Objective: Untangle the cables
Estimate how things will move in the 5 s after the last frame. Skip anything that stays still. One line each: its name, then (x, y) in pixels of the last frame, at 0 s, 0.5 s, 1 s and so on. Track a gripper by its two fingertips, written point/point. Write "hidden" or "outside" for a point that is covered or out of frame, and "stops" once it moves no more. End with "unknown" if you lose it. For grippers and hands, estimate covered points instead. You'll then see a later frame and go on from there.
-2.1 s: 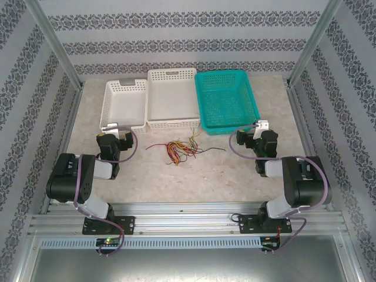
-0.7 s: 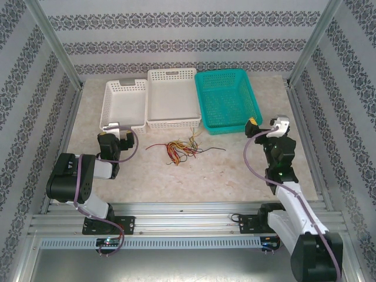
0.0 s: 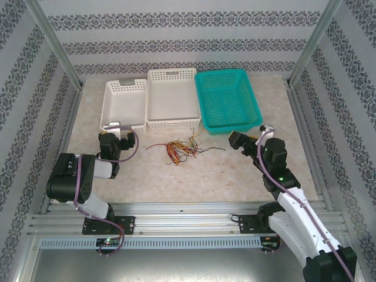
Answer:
robot's left gripper: (109, 132)/(129, 131) (107, 132)/(128, 130) (101, 123)/(122, 119) (105, 126)/(123, 117) (107, 137)/(122, 126) (124, 152)/(142, 144) (144, 160)/(164, 156) (154, 157)/(171, 154) (162, 156)/(175, 154) (169, 157)/(178, 156) (163, 162)/(173, 161)
robot's right gripper: (233, 132)/(248, 137) (229, 140)/(247, 142) (223, 144)/(242, 145) (223, 142)/(243, 144) (233, 139)/(248, 146) (221, 153)/(238, 156) (202, 157)/(219, 156) (190, 143)/(205, 142) (189, 148)/(200, 147) (188, 151)/(197, 151) (189, 149)/(195, 149)

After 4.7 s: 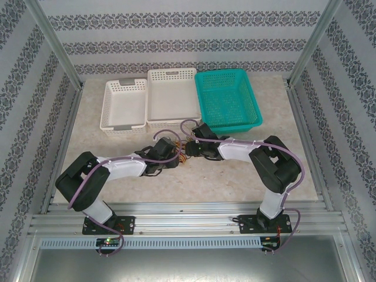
bundle of red, yellow and black cables: (184, 150) (184, 150) (184, 150) (183, 152) (182, 153) (182, 155) (183, 157) (184, 159) (185, 161) (188, 162) (201, 164)
robot's left gripper: (167, 159)/(175, 159) (164, 159)/(178, 159) (171, 150)/(183, 150) (168, 154)/(179, 154) (173, 155)/(175, 154) (171, 157)/(172, 157) (175, 159)/(176, 159) (180, 163)/(180, 163) (180, 171)/(180, 171) (183, 171)/(183, 171) (189, 170)/(189, 170)
robot's right gripper: (188, 150)/(196, 149) (189, 149)/(195, 149) (189, 148)/(196, 148) (190, 145)/(197, 145) (191, 146)/(198, 146) (188, 155)/(197, 155) (185, 161)/(194, 159) (188, 159)/(197, 156) (192, 156)/(202, 154) (202, 149)/(212, 148) (204, 144)/(216, 143)

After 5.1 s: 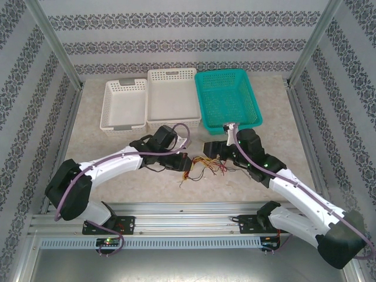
bundle of red, yellow and black cables: (205, 166) (207, 155) (211, 146) (204, 136) (197, 127) (192, 124) (203, 129) (214, 133) (218, 135) stops
robot's left gripper: (192, 168)/(192, 168) (199, 154)/(200, 154) (197, 147)/(197, 146) (190, 136)/(191, 136) (188, 133)/(188, 133) (172, 130)/(173, 130) (182, 132)/(182, 132) (197, 143)/(197, 143) (199, 144)/(199, 144) stops
robot's right gripper: (204, 145)/(216, 144) (206, 162)/(218, 159) (211, 155)/(221, 157) (228, 151)/(235, 151) (223, 158)/(232, 157) (242, 157)/(255, 157) (205, 165)/(214, 165) (200, 150)/(207, 150) (206, 146)/(211, 145) (202, 150)/(207, 148) (200, 148)/(203, 147)

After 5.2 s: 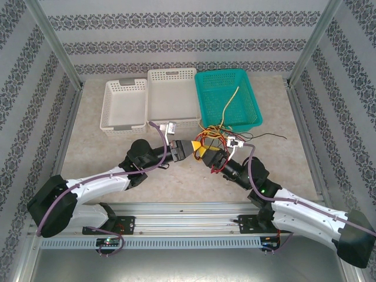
bundle of red, yellow and black cables: (216, 138) (214, 141) (207, 145) (199, 144) (191, 143) (192, 150) (193, 151) (192, 151) (188, 151) (184, 151) (183, 151)
robot's left gripper: (200, 144)/(200, 144) (198, 146)/(198, 146) (185, 146)/(185, 147) (175, 144)/(175, 144) (171, 147)/(172, 147) (175, 152)/(175, 152) (175, 153)/(175, 153) (175, 152)/(175, 152) (175, 153)/(175, 153) (158, 151)/(158, 151) (143, 152)/(143, 152)
robot's right gripper: (200, 148)/(202, 147) (204, 149)/(204, 149) (225, 153)/(225, 153) (226, 154)/(232, 156) (235, 145)/(246, 147) (204, 151)/(217, 146) (210, 145)/(221, 142) (204, 148)/(211, 146) (210, 145)/(210, 145) (248, 137)/(249, 137) (266, 135)/(266, 135)

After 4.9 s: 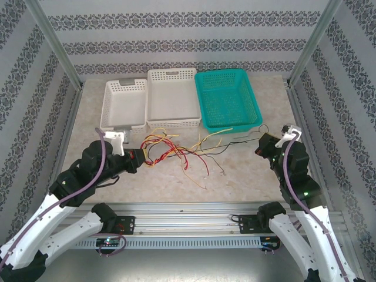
bundle of red, yellow and black cables: (180, 150) (194, 154) (208, 157) (220, 159) (219, 160) (219, 160) (218, 159) (213, 156) (189, 144) (180, 146) (177, 154)
robot's left gripper: (145, 151)/(145, 151) (139, 158)/(140, 158) (140, 165)/(150, 163) (170, 154)/(182, 152) (208, 151)/(221, 153) (213, 155)/(227, 157) (216, 153)/(221, 154) (204, 147)/(204, 147) (160, 131)/(160, 131) (126, 136)/(126, 136) (123, 139)/(123, 139)
robot's right gripper: (266, 134)/(266, 134) (263, 137)/(263, 137) (267, 136)/(267, 136) (247, 131)/(247, 131) (241, 127)/(241, 127) (240, 127)/(240, 127) (240, 130)/(240, 130) (248, 130)/(248, 130) (263, 129)/(263, 129) (272, 134)/(272, 134) (271, 139)/(271, 139)

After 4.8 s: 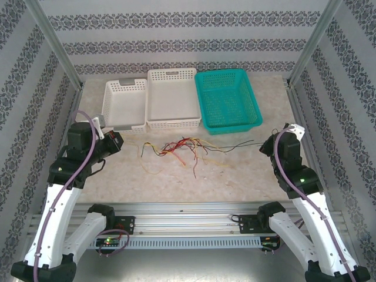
bundle of red, yellow and black cables: (184, 148) (167, 162) (165, 162) (164, 163) (163, 163) (164, 159) (188, 160) (185, 162) (183, 157) (183, 155) (183, 153)
robot's left gripper: (121, 136)/(121, 136) (130, 139)/(130, 139) (137, 134)/(137, 134) (137, 134)/(138, 134) (137, 133)/(137, 133) (130, 132)/(130, 131) (107, 124)/(107, 124) (142, 143)/(151, 140) (160, 146)/(171, 145) (165, 147)/(166, 147) (164, 146)/(165, 146)
robot's right gripper: (275, 137)/(275, 137) (249, 135)/(260, 138) (190, 150)/(202, 144) (164, 152)/(175, 146) (157, 164)/(165, 159) (165, 159)/(165, 159) (200, 158)/(200, 158) (194, 159)/(194, 158) (189, 154)/(189, 154) (188, 157)/(188, 157) (200, 145)/(200, 145)

